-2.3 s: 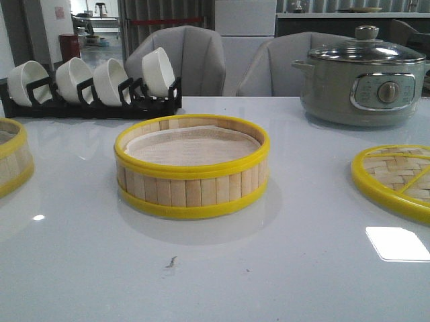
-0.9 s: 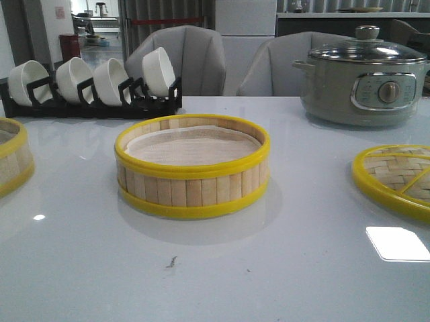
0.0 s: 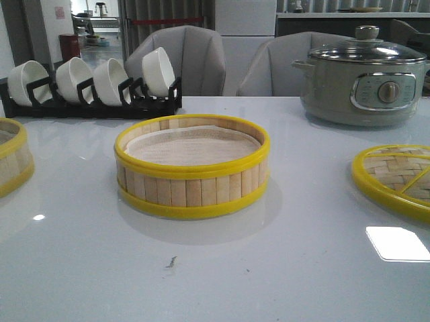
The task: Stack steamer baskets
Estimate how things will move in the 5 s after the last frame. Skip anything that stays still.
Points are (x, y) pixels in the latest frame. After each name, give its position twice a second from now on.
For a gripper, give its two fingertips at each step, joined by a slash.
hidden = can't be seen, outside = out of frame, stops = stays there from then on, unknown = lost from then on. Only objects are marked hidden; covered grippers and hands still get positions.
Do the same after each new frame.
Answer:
bamboo steamer basket with yellow rims: (12, 157) (12, 157) (12, 157) (12, 157) (12, 157) (23, 142) (110, 121) (175, 116) (183, 123) (188, 126) (190, 126)
robot's left gripper: outside outside outside (2, 139)/(38, 134) (14, 170)/(46, 165) (43, 154)/(51, 153) (170, 85)/(178, 85) (256, 120)/(265, 122) (267, 133)/(276, 134) (273, 136)/(283, 138) (268, 132)/(286, 136)

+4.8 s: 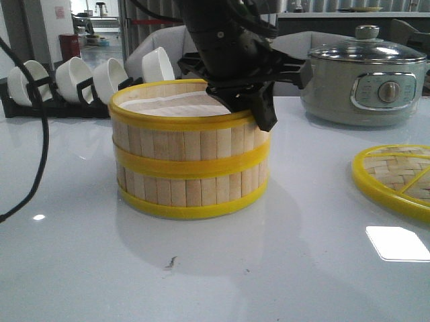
robot's left gripper: (272, 136)/(282, 138) (264, 124)/(293, 131) (254, 0)/outside outside outside outside outside stops

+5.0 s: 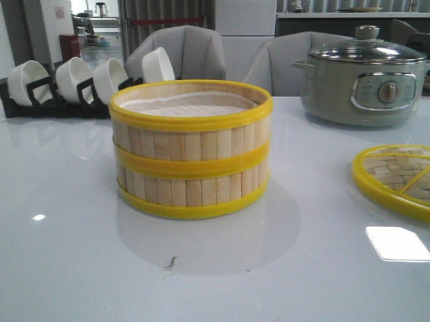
woven steamer lid with yellow rim: (400, 182) (400, 182) (400, 182) (400, 182) (400, 182) (397, 175) (377, 110) (274, 28) (188, 75) (190, 96) (190, 93)
robot's right gripper: outside outside outside outside outside outside (416, 48)/outside outside (189, 24)/(207, 25) (186, 38)/(204, 38) (190, 35)/(207, 35)

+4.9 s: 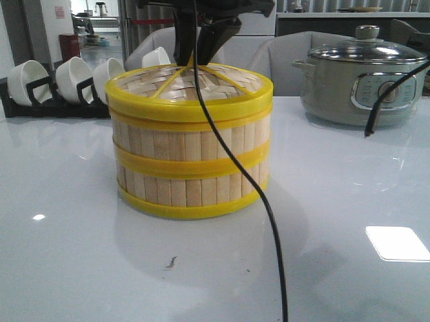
robot's right gripper: (188, 35)/(205, 36) (190, 35)/(207, 35) (185, 31)/(209, 32) (182, 24)/(214, 25) outside outside outside stops

